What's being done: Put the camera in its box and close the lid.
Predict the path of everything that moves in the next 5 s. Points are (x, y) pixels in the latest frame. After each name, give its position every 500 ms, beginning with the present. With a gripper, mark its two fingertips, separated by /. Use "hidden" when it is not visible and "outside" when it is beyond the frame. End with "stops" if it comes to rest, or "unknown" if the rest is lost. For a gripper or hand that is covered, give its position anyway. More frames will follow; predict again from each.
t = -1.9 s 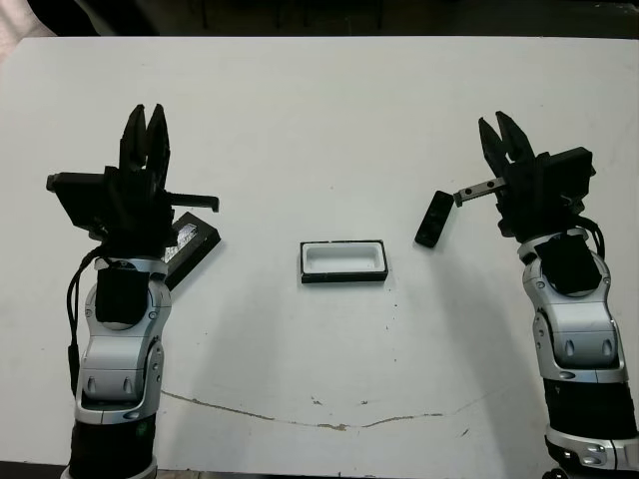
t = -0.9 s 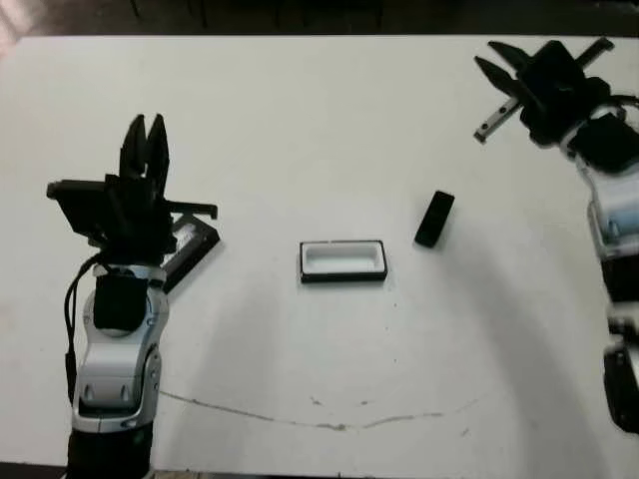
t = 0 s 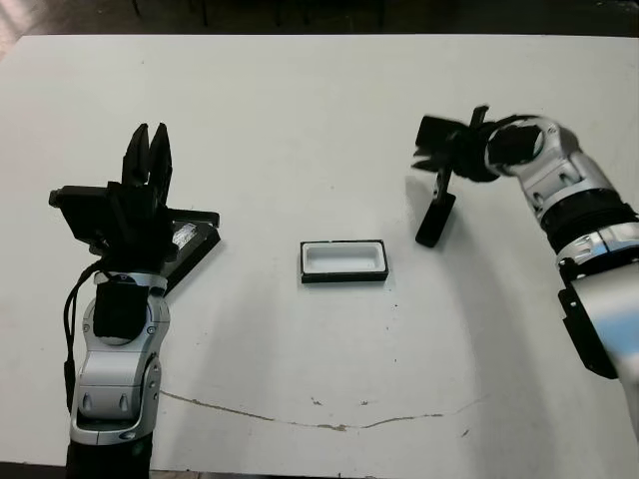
small black camera: (434, 220) (434, 220) (449, 228) (456, 242) (456, 254) (455, 261) stops
right gripper: (411, 166)/(414, 154) (412, 187)/(415, 176) (438, 207)/(440, 196) (450, 228)/(452, 216) (456, 243)/(456, 232) (465, 241)/(464, 230) (479, 216)/(481, 204) (502, 147)/(512, 134) (461, 258)/(478, 209) (441, 280)/(471, 209) (440, 284)/(474, 224)

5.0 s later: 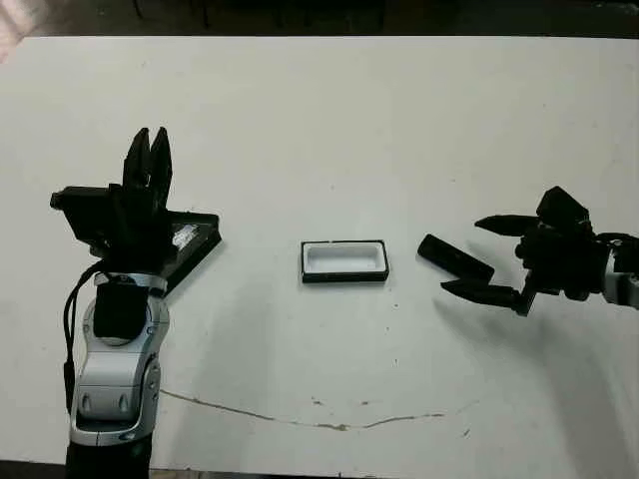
small black camera: (455, 261) (455, 261) (456, 261) (450, 251) (410, 209) (369, 220) (353, 246) (351, 251) stops
right gripper: (440, 284)/(474, 224) (442, 287)/(471, 240) (449, 278)/(466, 249) (446, 266)/(457, 240) (408, 224)/(415, 196) (369, 235)/(370, 202) (358, 261)/(354, 230) (357, 265)/(353, 235) stops

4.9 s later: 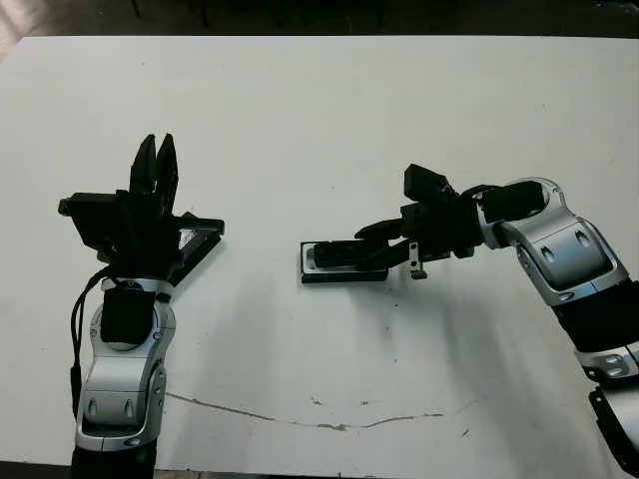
left gripper: (152, 135)/(170, 134) (154, 136)/(171, 135) (155, 138)/(172, 137) (154, 143)/(171, 142) (154, 144)/(171, 143) (154, 145)/(171, 144) (153, 145)/(170, 144) (118, 147)/(137, 147) (116, 168)/(148, 188) (123, 194)/(172, 239) (134, 221)/(191, 279)
right gripper: (356, 266)/(354, 236) (358, 268)/(356, 237) (358, 268)/(356, 238) (353, 267)/(351, 235) (352, 262)/(351, 215) (351, 257)/(351, 196) (357, 157)/(410, 77) (426, 138)/(474, 98) (454, 147)/(488, 124) (468, 156)/(491, 141) (476, 162)/(492, 151)

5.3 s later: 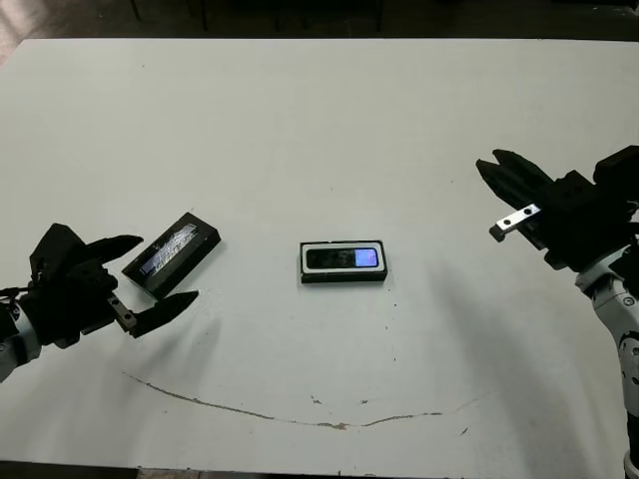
black box lid: (171, 256) (171, 256) (173, 257) (178, 257) (200, 249) (245, 230) (290, 210) (307, 223) (315, 240) (319, 246) (325, 247)
left gripper: (143, 238)/(198, 292) (134, 242)/(198, 285) (139, 250)/(195, 286) (151, 257)/(188, 282) (173, 248)/(199, 272) (218, 221)/(241, 257) (264, 194)/(283, 242) (282, 204)/(297, 254) (291, 221)/(301, 270) (295, 229)/(299, 271) (300, 229)/(302, 271)

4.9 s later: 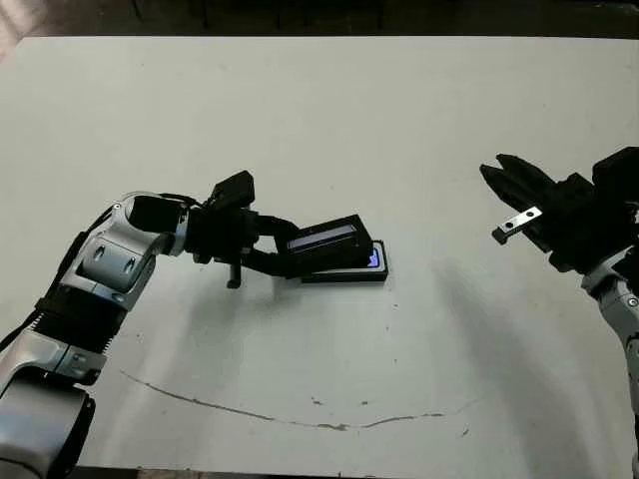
black box lid: (323, 246) (331, 249) (340, 250) (345, 251) (348, 255) (351, 259) (351, 261) (348, 261) stops
left gripper: (299, 229)/(301, 270) (306, 232)/(307, 275) (315, 232)/(316, 277) (320, 233)/(320, 278) (324, 234)/(324, 281) (328, 236)/(327, 284) (323, 234)/(321, 288) (306, 228)/(302, 293) (288, 222)/(282, 298) (240, 165)/(258, 229) (270, 150)/(301, 180)
right gripper: (480, 167)/(496, 156) (483, 167)/(499, 157) (488, 170)/(504, 159) (490, 170)/(506, 159) (493, 172)/(509, 161) (495, 174)/(511, 163) (495, 175)/(511, 165) (491, 176)/(506, 165) (486, 177)/(501, 166) (474, 176)/(489, 165) (462, 176)/(478, 166)

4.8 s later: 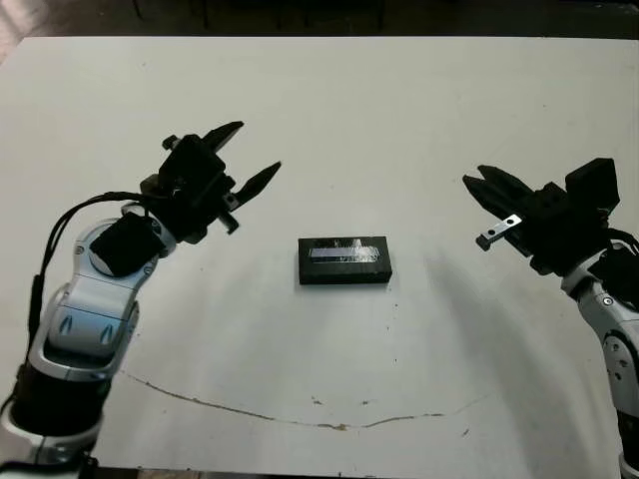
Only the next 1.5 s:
left gripper: (243, 123)/(281, 163) (312, 191)/(333, 207) (341, 232)/(354, 238) (332, 243)/(344, 249)

